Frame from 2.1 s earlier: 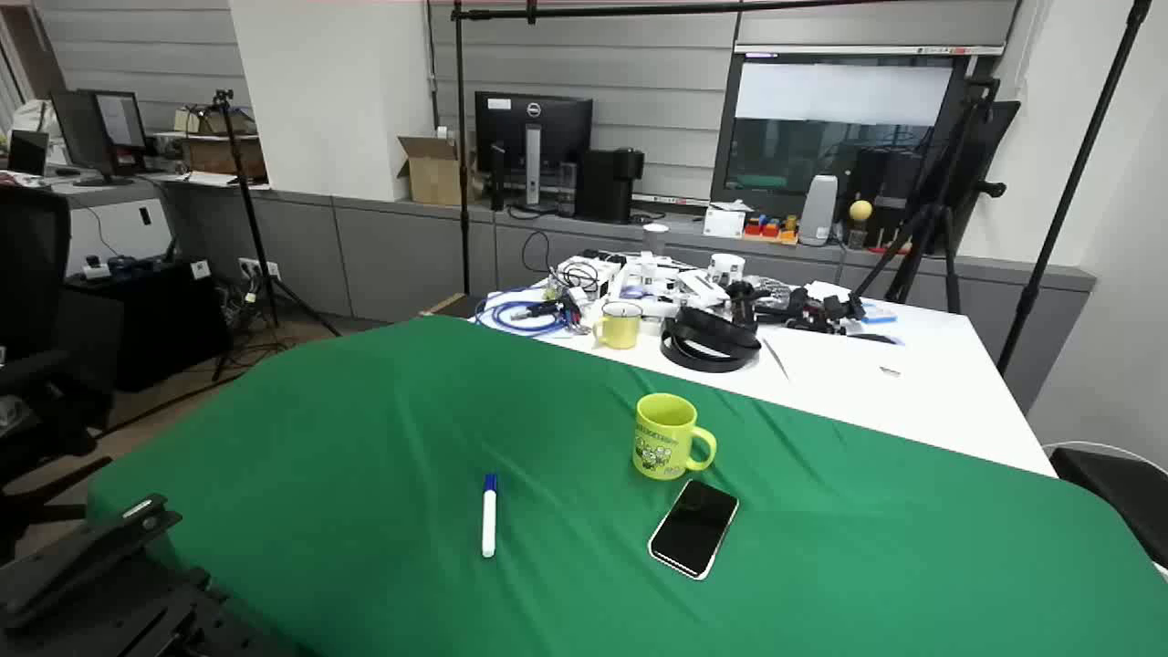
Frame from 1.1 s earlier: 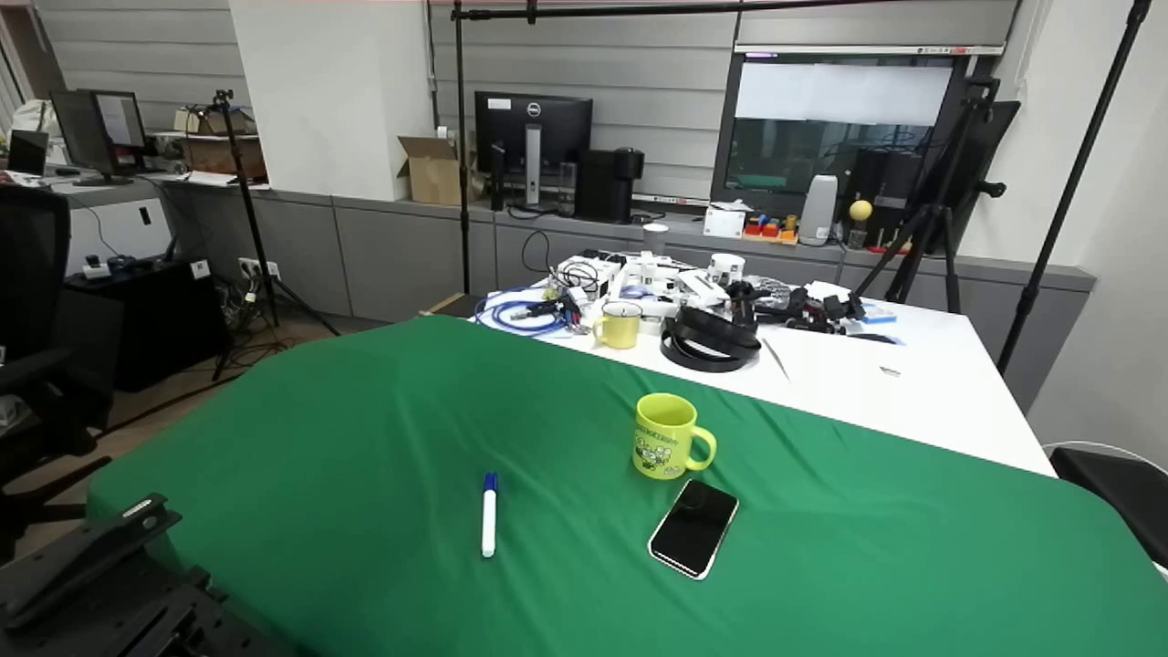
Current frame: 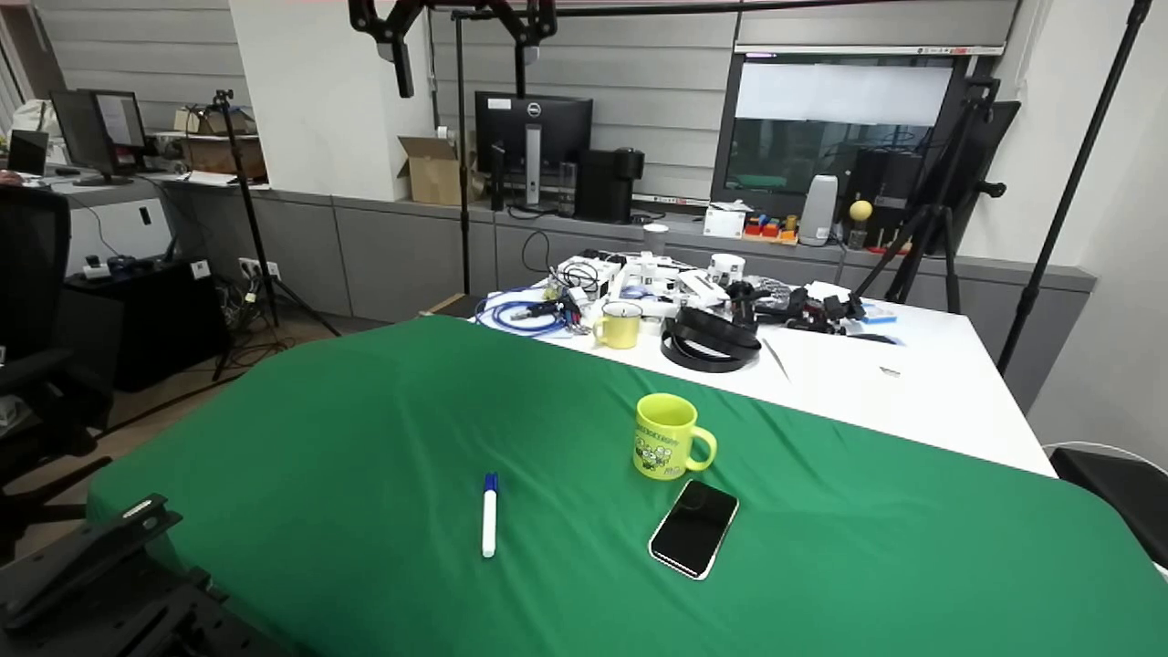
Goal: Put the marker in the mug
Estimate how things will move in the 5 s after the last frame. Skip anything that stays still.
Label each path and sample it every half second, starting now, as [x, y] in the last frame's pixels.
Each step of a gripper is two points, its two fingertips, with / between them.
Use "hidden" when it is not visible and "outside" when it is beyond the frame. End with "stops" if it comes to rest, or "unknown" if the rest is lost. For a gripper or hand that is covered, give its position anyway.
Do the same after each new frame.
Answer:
gripper: [519, 94]/[415, 93] [531, 136]/[431, 139] [545, 287]/[459, 291] [541, 315]/[458, 318] [541, 314]/[458, 317] [539, 338]/[461, 343] [551, 396]/[482, 407] [535, 436]/[470, 441] [523, 464]/[460, 458] [507, 482]/[445, 474] [499, 491]/[449, 484]

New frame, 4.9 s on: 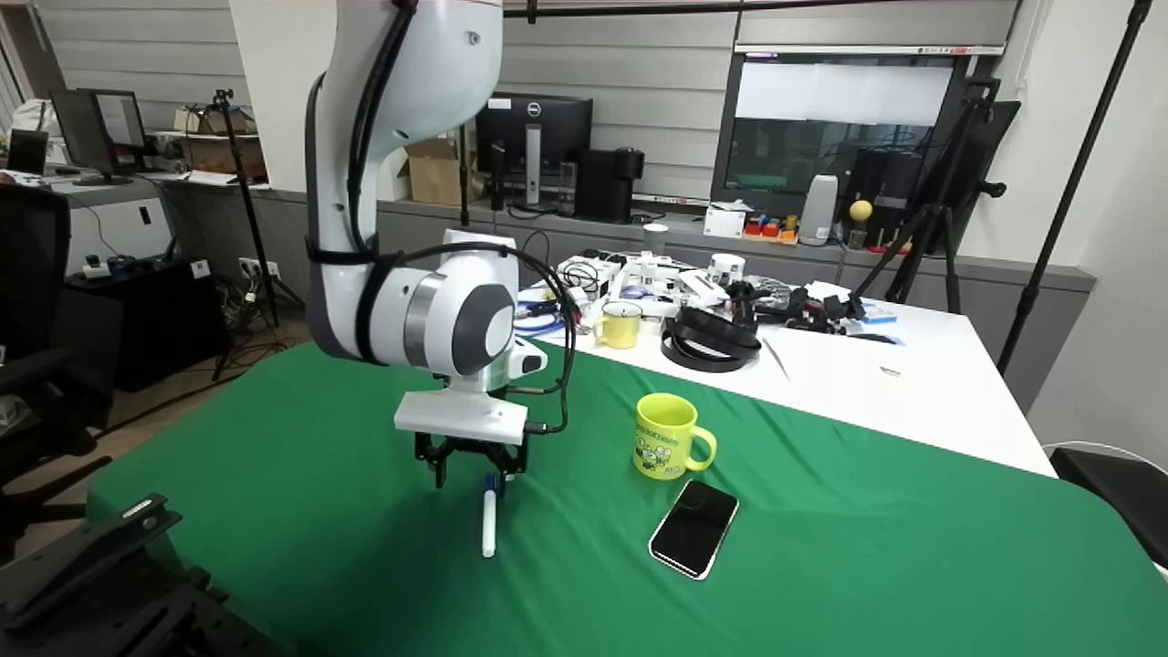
white marker with blue cap: [489, 515] [485, 517] [496, 509] [552, 474] [624, 414] [672, 369] [687, 350] [691, 350] [690, 344] [686, 315] [689, 291]
gripper: [503, 487]/[444, 480] [493, 497]/[466, 494] [499, 496]/[487, 495] [572, 446]/[560, 445] [645, 378]/[633, 378] [690, 339]/[677, 339] [697, 322]/[684, 323] [700, 327]/[688, 328] [700, 327]/[688, 328] [693, 285]/[681, 286] [700, 264]/[689, 265]

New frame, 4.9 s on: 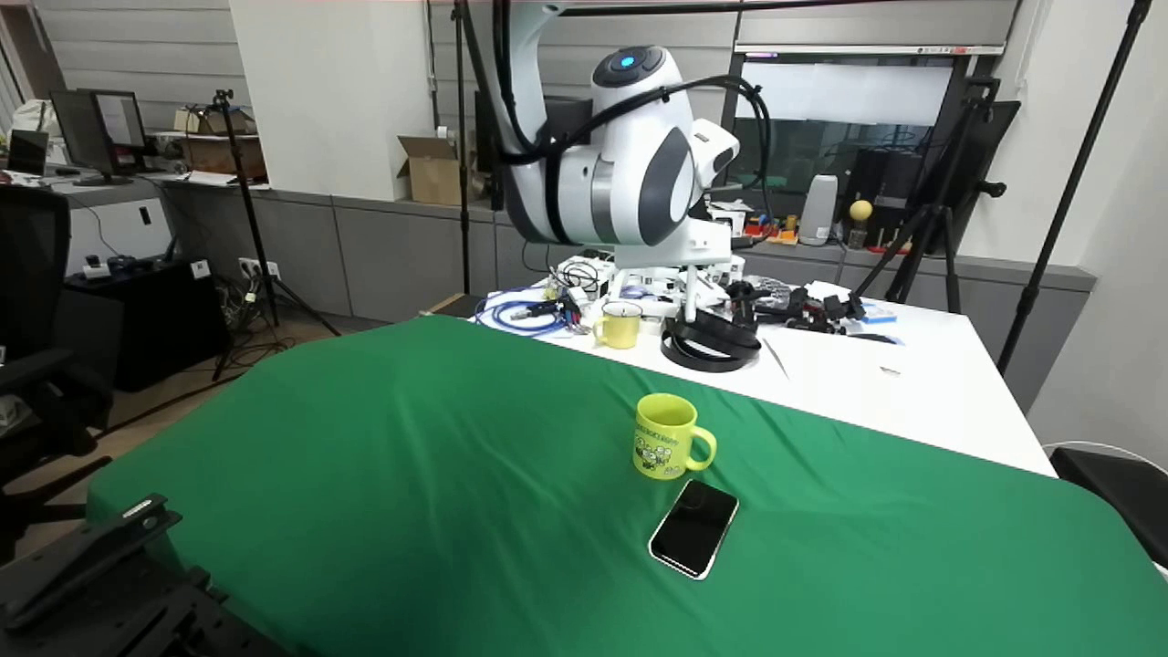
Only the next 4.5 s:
white marker with blue cap: [690, 287] [685, 304] [682, 318] [678, 329] [675, 341] [673, 355] [670, 369] [668, 384] [664, 402] [661, 418]
gripper: [699, 262]/[688, 263] [697, 280]/[686, 280] [690, 296]/[679, 296] [685, 308]/[674, 308] [682, 319]/[671, 319] [682, 332]/[672, 332] [680, 346]/[669, 346] [677, 361]/[666, 361] [678, 384]/[656, 383] [705, 353]/[654, 351]

